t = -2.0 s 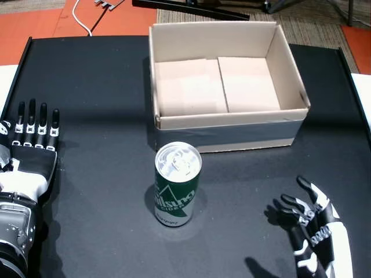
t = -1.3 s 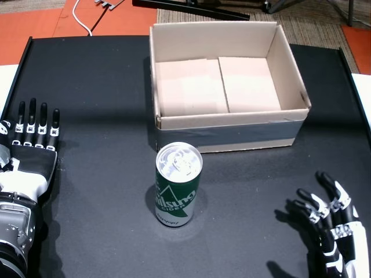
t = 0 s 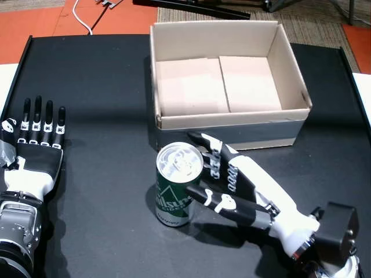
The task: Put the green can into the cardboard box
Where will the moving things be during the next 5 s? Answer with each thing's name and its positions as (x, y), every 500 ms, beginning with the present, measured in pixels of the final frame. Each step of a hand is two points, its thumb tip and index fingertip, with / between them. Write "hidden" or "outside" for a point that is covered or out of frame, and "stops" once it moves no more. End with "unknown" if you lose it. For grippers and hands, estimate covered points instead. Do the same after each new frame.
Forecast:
green soda can: (177, 184) (177, 184) (177, 184) (176, 184) (171, 185) (171, 182) (168, 177) (167, 179) (194, 35) (235, 5) hidden
right robot hand: (187, 189)/(189, 134) (174, 193)/(177, 138) (168, 197)/(173, 142) (158, 198)/(162, 142) (133, 201)/(137, 144) (131, 205)/(135, 161) (134, 179)/(155, 161) (134, 185)/(157, 162) (148, 55)/(174, 9) (185, 2)/(220, 0) outside

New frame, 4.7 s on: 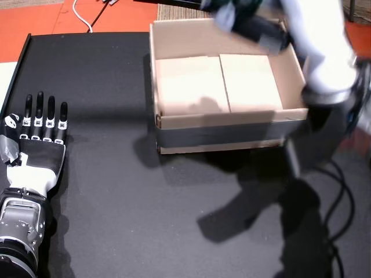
green soda can: (246, 2) hidden hidden hidden hidden (241, 26) (240, 50) (225, 76) (201, 101) stops
left robot hand: (15, 115)/(29, 96) (17, 115)/(31, 96) (18, 115)/(32, 96) (19, 115)/(33, 95) (21, 115)/(36, 95) stops
right robot hand: (201, 0)/(238, 0) outside outside outside (212, 17)/(219, 0) (216, 46)/(219, 8) (215, 62)/(223, 18) (204, 73)/(224, 24) (196, 76)/(230, 25) (214, 53)/(237, 12) (242, 18)/(261, 0)

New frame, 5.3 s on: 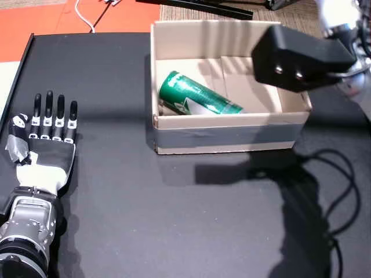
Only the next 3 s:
left robot hand: (23, 115)/(38, 95) (22, 114)/(37, 95) (25, 119)/(40, 100) (23, 119)/(38, 101) (19, 118)/(34, 99) (15, 119)/(31, 99) (11, 119)/(27, 100)
right robot hand: (261, 0)/(287, 0) (305, 20)/(345, 0) (325, 132)/(339, 49) (284, 271)/(299, 185) (246, 254)/(286, 186) (242, 250)/(281, 185) (237, 247)/(276, 183)

